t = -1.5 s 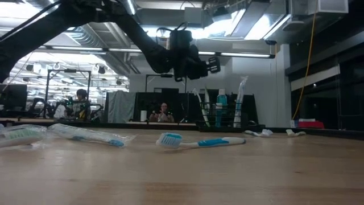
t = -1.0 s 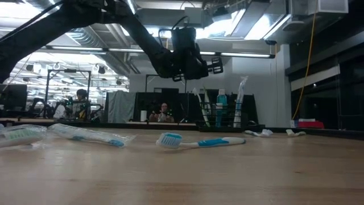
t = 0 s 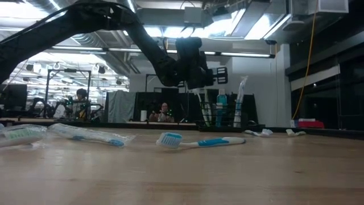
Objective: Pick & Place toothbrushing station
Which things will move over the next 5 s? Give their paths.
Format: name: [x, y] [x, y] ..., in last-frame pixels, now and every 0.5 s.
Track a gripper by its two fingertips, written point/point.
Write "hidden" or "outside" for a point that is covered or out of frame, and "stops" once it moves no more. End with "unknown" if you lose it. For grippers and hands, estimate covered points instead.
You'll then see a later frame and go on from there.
plastic-wrapped green toothbrush: [11, 138] [11, 138] [11, 138] [11, 138] [11, 138] [11, 138] [22, 132] [41, 121] [67, 108] [124, 90] [181, 71]
robot's left gripper: [204, 78]/[206, 78] [200, 72]/[208, 72] [217, 15]/[226, 17] [143, 13]/[147, 8] [13, 49]/[22, 36] [22, 101]/[37, 97] [31, 118]/[45, 118] [31, 135]/[38, 136] [130, 70]/[130, 70] [186, 7]/[186, 6] [200, 25]/[200, 25]

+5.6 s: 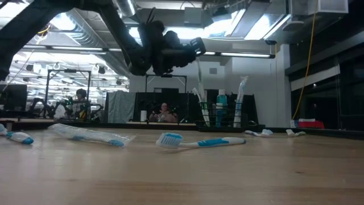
plastic-wrapped green toothbrush: [200, 81] [205, 87] [203, 99] [203, 102] stops
robot's left gripper: [195, 54]/[196, 54] [202, 59]/[202, 59] [199, 70]/[199, 70] [202, 69]/[207, 67] [210, 27]/[219, 23] outside outside outside outside stops
robot's right gripper: outside outside outside outside outside outside [317, 86]/[308, 88] [298, 100]/[290, 100] [309, 128]/[301, 127] [309, 130]/[301, 129] [307, 133]/[300, 132]

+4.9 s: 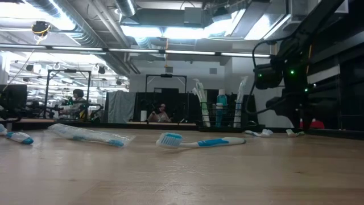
green and white toothbrush: [296, 133] [299, 133] [289, 127] [241, 92] [216, 58] [190, 24] [179, 9] [176, 6] [173, 3] [166, 38] [156, 99]
blue and white toothbrush: [201, 142] [201, 142] [201, 142] [201, 142] [201, 142] [201, 142] [201, 142] [201, 142] [201, 142] [204, 137] [208, 129]
white and grey-blue toothbrush: [258, 133] [258, 133] [254, 133] [238, 133] stops
robot's right gripper: [306, 132]/[299, 131] [308, 137]/[302, 136] [294, 134]/[293, 134] [239, 91]/[238, 91] outside outside outside outside outside outside outside

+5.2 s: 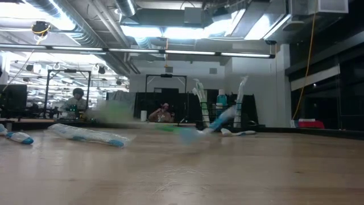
green and white toothbrush: [152, 124] [134, 137] [115, 150] [115, 150] [118, 149] [122, 147] hidden hidden hidden hidden hidden
blue and white toothbrush: [210, 126] [224, 136] [238, 146] stops
robot's right gripper: outside outside outside/[233, 19] [188, 108]/[179, 113] [183, 151]/[172, 151] [170, 160]/[169, 160] [163, 47]/[163, 48] outside outside outside outside

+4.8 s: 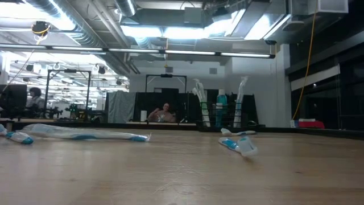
green and white toothbrush: hidden hidden hidden hidden hidden hidden hidden [166, 1] [190, 11] [205, 38] [209, 74]
robot's left gripper: outside outside outside outside outside outside outside outside outside [201, 28]/[202, 28] [207, 59]/[207, 59]

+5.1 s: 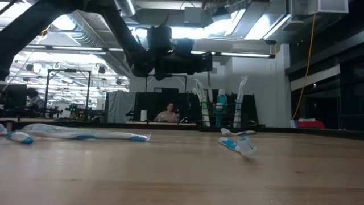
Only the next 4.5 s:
green and white toothbrush: [209, 81] [208, 85] [206, 89] [207, 99] [208, 103] stops
robot's left gripper: [209, 63]/[209, 63] [211, 61]/[211, 61] [208, 69]/[208, 69] [205, 81]/[206, 81] [205, 79]/[211, 77] [209, 38]/[218, 35] outside outside outside outside
robot's right gripper: outside outside outside outside outside outside outside [321, 40]/[310, 48] [257, 97]/[243, 100] [226, 99]/[219, 100]

